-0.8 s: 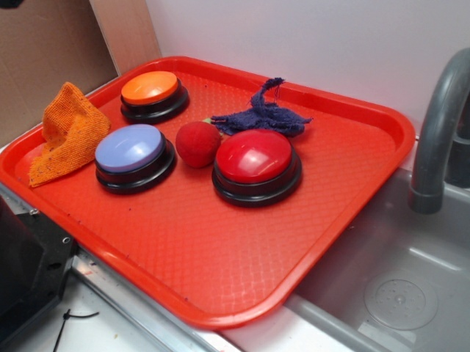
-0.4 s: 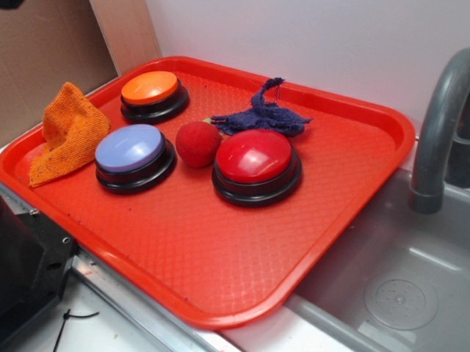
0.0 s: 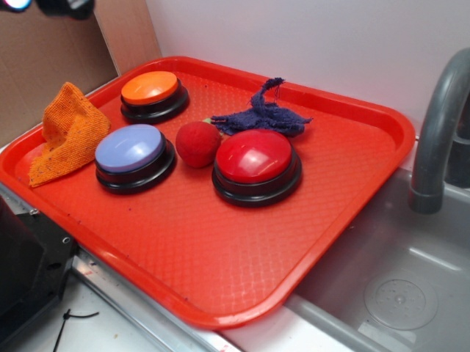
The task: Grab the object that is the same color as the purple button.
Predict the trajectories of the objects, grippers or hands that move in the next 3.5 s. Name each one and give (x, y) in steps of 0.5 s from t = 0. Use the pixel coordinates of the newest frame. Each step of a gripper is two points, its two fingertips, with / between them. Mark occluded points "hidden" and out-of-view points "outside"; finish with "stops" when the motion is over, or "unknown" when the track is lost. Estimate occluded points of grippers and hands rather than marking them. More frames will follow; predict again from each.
dark purple cloth: (261, 116) (261, 116) (261, 116) (261, 117) (260, 119) (255, 119) (219, 78) (149, 23)
robot's right gripper: (25, 8)/(76, 11) (134, 47)/(196, 29) (203, 83)/(259, 70) (240, 110)/(292, 102) (245, 117)/(290, 111) (248, 116)/(277, 113) (226, 82)/(255, 80) (166, 1)/outside

